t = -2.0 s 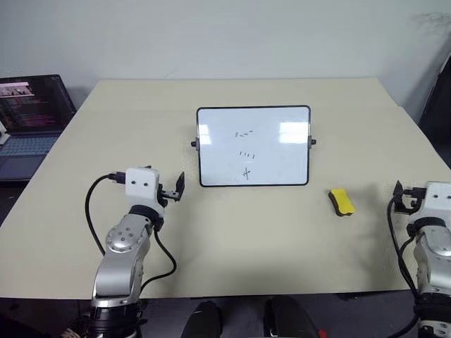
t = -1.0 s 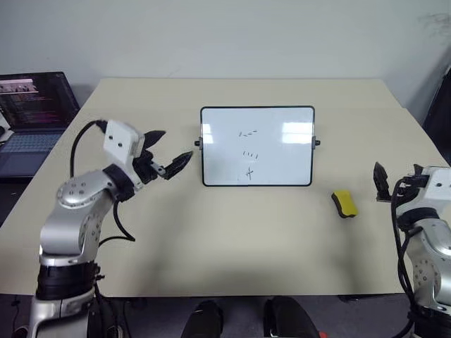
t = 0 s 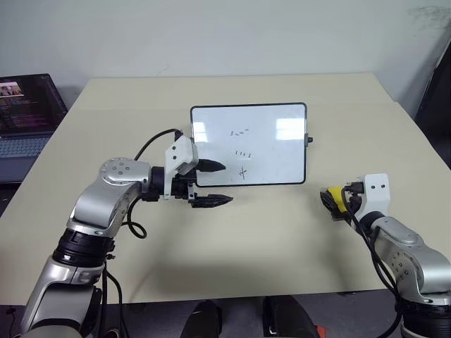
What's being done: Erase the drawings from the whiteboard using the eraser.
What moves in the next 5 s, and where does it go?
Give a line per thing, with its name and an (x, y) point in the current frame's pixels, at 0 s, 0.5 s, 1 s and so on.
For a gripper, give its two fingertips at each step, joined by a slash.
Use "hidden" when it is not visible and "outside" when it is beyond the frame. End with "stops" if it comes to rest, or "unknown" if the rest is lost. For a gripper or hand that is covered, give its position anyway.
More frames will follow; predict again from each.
yellow and black eraser: (339, 199) (339, 198) (338, 197) (338, 197) (337, 197) (337, 196) (339, 195) (332, 178) (278, 130) (259, 118) (233, 132)
left gripper: (233, 199)/(226, 168) (235, 205)/(229, 173) (237, 211)/(233, 178) (238, 213)/(234, 180) (238, 213)/(234, 180) (239, 213)/(235, 180) (239, 213)/(235, 180) (228, 187)/(213, 162) (212, 154)/(190, 134) (206, 158)/(184, 139) (205, 158)/(182, 139)
right gripper: (321, 192)/(354, 184) (327, 193)/(350, 187) (333, 195)/(347, 189) (331, 194)/(347, 188) (327, 191)/(348, 186) (323, 187)/(349, 183) (326, 187)/(342, 184) (317, 170)/(336, 168) (262, 125)/(279, 119) (249, 116)/(262, 109) (224, 133)/(235, 122)

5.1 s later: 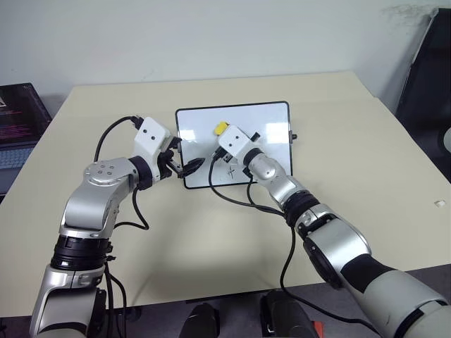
yellow and black eraser: (228, 134) (228, 137) (241, 133) (233, 143) (237, 138) (240, 135) (255, 141) (272, 171) (276, 180) (268, 171) (255, 149)
left gripper: (205, 158)/(182, 139) (205, 158)/(182, 140) (205, 159)/(181, 140) (205, 160)/(182, 141) (206, 159)/(184, 141) (207, 160)/(185, 141) (209, 162)/(187, 144) (213, 171)/(193, 152) (216, 175)/(196, 156) (217, 179)/(197, 160) (212, 180)/(192, 162)
right gripper: (218, 136)/(229, 125) (218, 137)/(227, 125) (232, 134)/(240, 121) (224, 144)/(232, 132) (228, 139)/(236, 127) (230, 136)/(240, 124) (244, 140)/(256, 131) (259, 169)/(274, 161) (263, 179)/(277, 169) (256, 171)/(268, 160) (244, 151)/(252, 137)

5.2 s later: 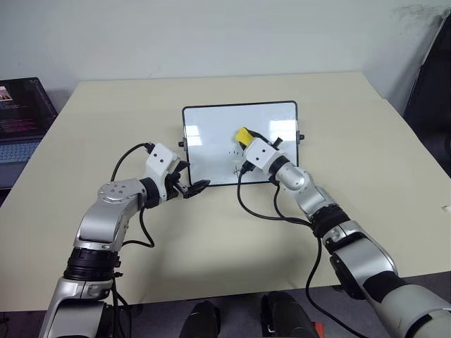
yellow and black eraser: (249, 141) (238, 154) (231, 157) (237, 155) (255, 157) (269, 158) (272, 173) (274, 189) (252, 172) (246, 170) (240, 168)
left gripper: (211, 181)/(190, 163) (210, 181)/(190, 163) (212, 182)/(192, 164) (213, 182)/(193, 164) (214, 182)/(194, 164) (215, 183)/(195, 165) (212, 188)/(192, 170) (207, 197)/(189, 178) stops
right gripper: (239, 142)/(246, 128) (228, 156)/(233, 142) (222, 159)/(226, 146) (228, 158)/(233, 144) (246, 158)/(252, 145) (259, 158)/(268, 147) (260, 173)/(271, 162) (262, 191)/(270, 177) (243, 176)/(247, 161) (237, 174)/(240, 159) (232, 172)/(234, 158)

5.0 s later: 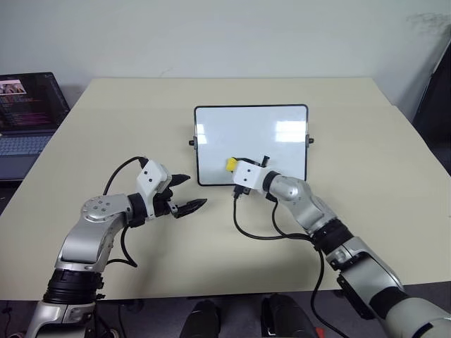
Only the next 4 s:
yellow and black eraser: (240, 168) (263, 174) (245, 175) (243, 167) (248, 158) (252, 149) (308, 154) (339, 173) (342, 178)
left gripper: (207, 199)/(190, 177) (209, 199)/(193, 177) (210, 196)/(194, 173) (211, 196)/(195, 173) (211, 196)/(195, 175) (211, 197)/(196, 176) (238, 190)/(224, 163) (262, 200)/(253, 169) (270, 208)/(265, 175)
right gripper: (232, 172)/(234, 158) (255, 178)/(257, 164) (236, 179)/(239, 165) (234, 171)/(237, 157) (237, 162)/(243, 147) (241, 153)/(248, 137) (295, 153)/(310, 142) (325, 167)/(343, 162) (328, 170)/(347, 168)

